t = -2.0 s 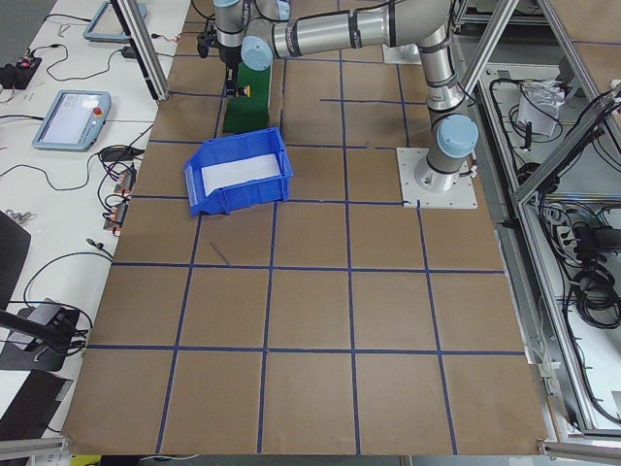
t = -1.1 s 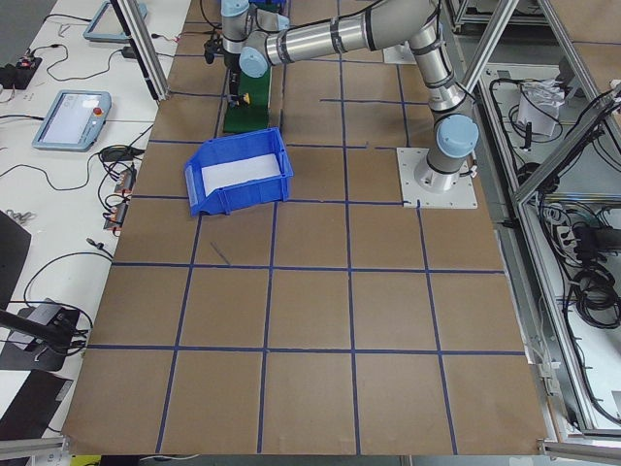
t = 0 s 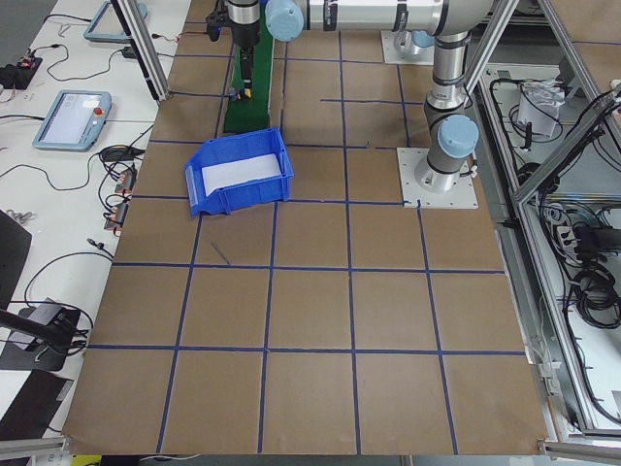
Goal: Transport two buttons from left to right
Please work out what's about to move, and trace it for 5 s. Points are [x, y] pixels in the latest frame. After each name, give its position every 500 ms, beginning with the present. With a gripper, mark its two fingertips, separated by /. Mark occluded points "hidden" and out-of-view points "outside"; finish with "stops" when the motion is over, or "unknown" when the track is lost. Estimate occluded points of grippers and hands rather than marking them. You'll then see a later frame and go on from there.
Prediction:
yellow-capped push button: [240, 93] [240, 91] [240, 89] [241, 86] [241, 82] [242, 80] [242, 78] [242, 75] [242, 73] stops
robot's left gripper: [248, 89]/[249, 71] [274, 94]/[275, 75] stops
robot's right gripper: [269, 3]/outside outside outside outside outside [266, 6]/outside [248, 38]/[247, 25] [236, 58]/[236, 45] [237, 67]/[237, 53] [235, 74]/[235, 60] [231, 76]/[234, 63]

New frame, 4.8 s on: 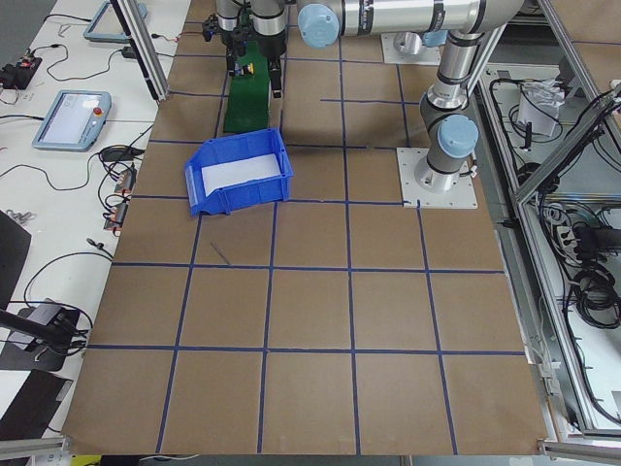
robot's right gripper: [232, 77]/[234, 62] [231, 74]/[233, 64] [232, 58]/[232, 53] [236, 17]/[235, 12] outside outside outside outside outside outside outside

